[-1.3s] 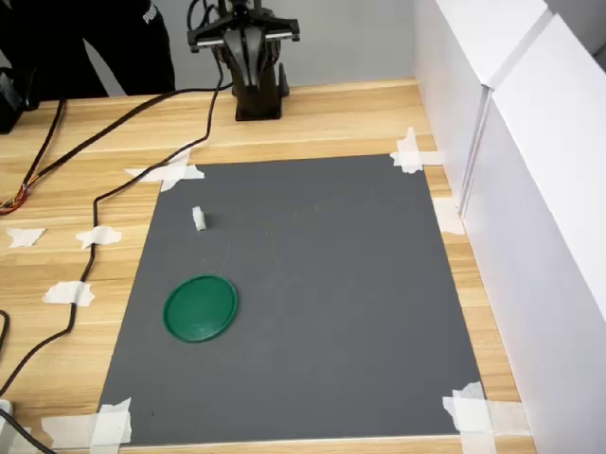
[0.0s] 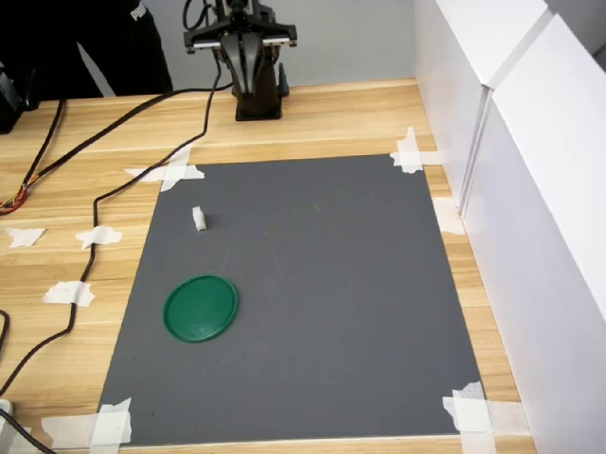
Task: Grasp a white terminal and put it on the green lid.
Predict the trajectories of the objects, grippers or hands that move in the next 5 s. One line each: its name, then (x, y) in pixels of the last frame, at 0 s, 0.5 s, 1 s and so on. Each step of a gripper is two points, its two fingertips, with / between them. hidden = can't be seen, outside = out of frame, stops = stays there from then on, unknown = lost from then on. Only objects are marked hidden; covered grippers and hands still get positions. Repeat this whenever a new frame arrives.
gripper: (249, 99)/(249, 99) (206, 89)/(206, 89) (191, 96)/(191, 96) (194, 120)/(164, 129) (191, 130)/(126, 146) (201, 147)/(141, 164) (208, 174)/(152, 190) (213, 195)/(159, 211) (221, 199)/(168, 215) (222, 211)/(171, 226) (222, 213)/(175, 229)

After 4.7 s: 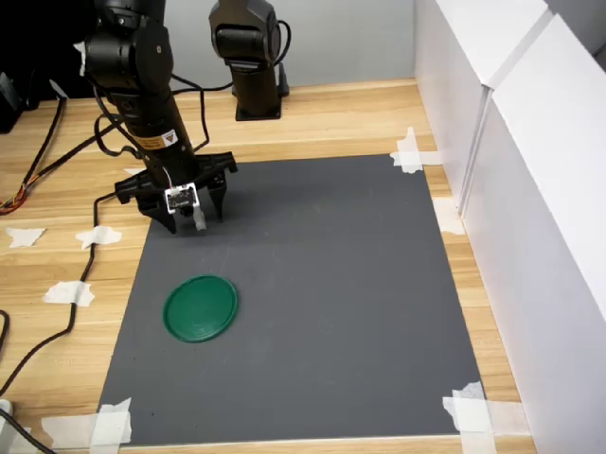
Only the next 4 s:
white terminal: (199, 219) (199, 219) (199, 219) (175, 206) (167, 239) (183, 291) (195, 298) stops
gripper: (223, 213)/(173, 228) (220, 213)/(181, 225) (204, 218)/(197, 220) (187, 201)/(179, 204) (179, 248)/(169, 252) (189, 295)/(181, 299) (198, 294)/(189, 300) (217, 278)/(168, 306) (187, 173)/(147, 180)

